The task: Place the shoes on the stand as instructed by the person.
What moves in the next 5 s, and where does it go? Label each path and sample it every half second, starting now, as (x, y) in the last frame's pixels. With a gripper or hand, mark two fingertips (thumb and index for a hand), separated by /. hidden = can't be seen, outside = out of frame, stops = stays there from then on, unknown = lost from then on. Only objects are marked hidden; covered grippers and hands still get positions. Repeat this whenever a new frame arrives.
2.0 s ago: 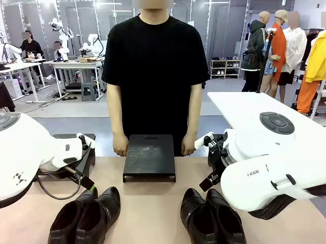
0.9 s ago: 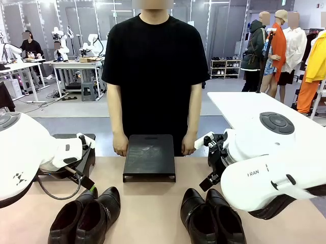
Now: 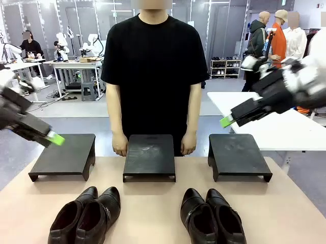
hand on the left: (125, 155)/(121, 156) (125, 155)/(121, 156) (125, 155)/(121, 156) (125, 155)/(121, 156) (124, 157)/(120, 158) (120, 157)/(116, 159) (113, 156)/(110, 159) (111, 156)/(108, 159) (115, 155)/(111, 158) (119, 155)/(116, 156) (133, 152)/(130, 155)
hand on the right: (182, 152)/(184, 155) (182, 152)/(184, 155) (182, 152)/(184, 155) (181, 152)/(184, 155) (180, 149)/(183, 151) (193, 118)/(198, 121) (200, 120)/(211, 126) (200, 121)/(213, 127) (204, 120)/(216, 126) (210, 117)/(221, 126) (210, 117)/(220, 127)
robot's left gripper: (56, 141)/(47, 144) outside outside outside outside stops
robot's right gripper: (239, 124)/(225, 122) (294, 121)/(295, 102) outside outside outside outside outside outside outside (313, 152)/(299, 130) (264, 169)/(238, 154)

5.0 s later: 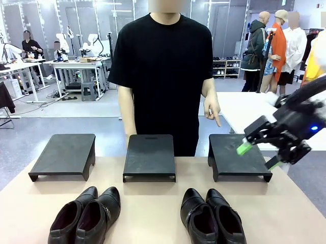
pair of black leather shoes: (213, 219) (213, 219) (213, 219) (213, 219) (213, 219) (213, 219) (216, 214) (224, 202) (248, 169) (261, 150) (259, 148)
hand on the right: (210, 117)/(220, 127) (209, 117)/(218, 126) (209, 117)/(218, 126) (208, 116)/(218, 125) (208, 116)/(217, 124) (207, 115)/(216, 123) (206, 114)/(215, 122) (204, 113)/(214, 121) (203, 108)/(212, 117) (202, 105)/(211, 114) (202, 104)/(211, 112)
robot's right gripper: (264, 169)/(238, 154) (246, 195)/(217, 184) (238, 210)/(208, 202) (237, 221)/(207, 215) (221, 228)/(213, 227) (218, 229)/(217, 229) (217, 229)/(214, 229) (225, 204)/(222, 204) (260, 162)/(257, 162) (262, 149)/(260, 148) (262, 152)/(260, 152)

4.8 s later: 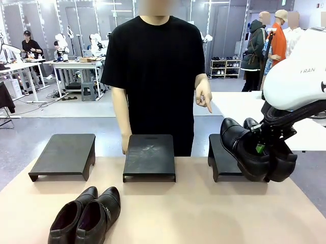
pair of black leather shoes: (259, 150) (259, 145) (259, 139) (254, 138) (248, 140) (242, 142) (239, 144) (241, 148) stops
hand on the right: (202, 104)/(211, 112) (201, 103)/(211, 111) (201, 102)/(211, 110) (202, 102)/(212, 109) (202, 103)/(212, 110) (203, 104)/(213, 111) (204, 105)/(214, 113) (205, 106)/(215, 114) (197, 119)/(204, 123) (194, 133)/(198, 134) (194, 144)/(197, 146)
robot's right gripper: (262, 151)/(259, 151) (262, 152)/(260, 152) (262, 141)/(260, 141) (258, 140)/(255, 140) (250, 140)/(248, 141) (245, 145)/(243, 145) (243, 146)/(241, 146) (247, 146)/(239, 146) (252, 144)/(234, 144) stops

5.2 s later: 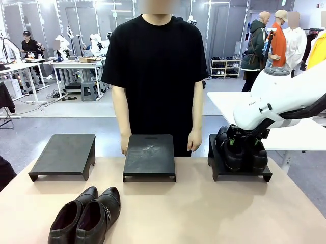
hand on the left: (127, 154)/(125, 155) (126, 153)/(124, 154) (129, 151)/(127, 152) (127, 152)/(124, 154) (128, 151)/(125, 153) (131, 148)/(128, 150) (118, 128)/(113, 126) (76, 84)/(69, 74) (85, 121)/(74, 128) (84, 126)/(75, 135) (88, 120)/(79, 129)
hand on the right: (188, 149)/(192, 151) (195, 147)/(198, 149) (196, 149)/(199, 151) (192, 152)/(196, 154) (193, 154)/(196, 155) (194, 154)/(197, 156) (194, 155)/(197, 156) (190, 156)/(194, 157) (179, 149)/(183, 151) (178, 147)/(181, 148) (186, 148)/(190, 150)
robot's right gripper: (253, 144)/(232, 143) (253, 144)/(232, 143) (259, 136)/(236, 132) (291, 156)/(273, 141) outside outside outside stops

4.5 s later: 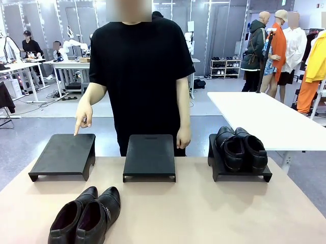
hand on the left: (84, 126)/(75, 135) (88, 120)/(79, 129) (93, 115)/(82, 122) (94, 113)/(83, 120) (90, 116)/(81, 123) (87, 115)/(78, 123) (87, 113)/(78, 121) (89, 111)/(80, 120) (90, 112)/(81, 120) stops
hand on the right: (178, 147)/(181, 148) (186, 148)/(190, 150) (195, 149)/(198, 151) (196, 150)/(199, 152) (185, 151)/(189, 153) (182, 151)/(186, 153) (183, 152)/(186, 154) stops
robot's left gripper: outside outside (33, 146)/(24, 160) (66, 177)/(46, 182) (71, 178)/(50, 183) (70, 182)/(49, 188) (85, 195)/(60, 200) (88, 206)/(61, 209) (90, 217)/(68, 219) (84, 226)/(77, 227) (86, 225)/(82, 226)

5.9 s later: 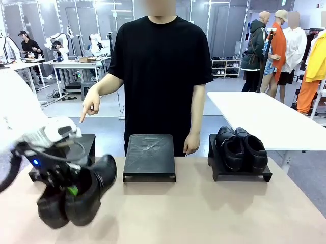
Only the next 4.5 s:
pair of black leather shoes: (77, 192) (64, 173) (61, 169) (54, 153) (52, 142) (55, 141) (59, 141) (61, 144) (62, 148) (62, 148)
hand on the left: (90, 113)/(80, 122) (90, 113)/(81, 122) (90, 112)/(81, 121) (90, 112)/(81, 119) (91, 111)/(81, 117) (91, 111)/(81, 117) (91, 110)/(82, 116) (105, 123)/(98, 127) (123, 139)/(119, 141) (124, 148)/(121, 149)
robot's left gripper: (74, 191)/(72, 191) (59, 170)/(57, 170) (60, 174)/(58, 174) (50, 155)/(48, 155) (50, 143)/(48, 143) (52, 142)/(51, 142) (56, 143)/(55, 143) (57, 149)/(56, 149) (59, 150)/(57, 150) (64, 148)/(50, 148)

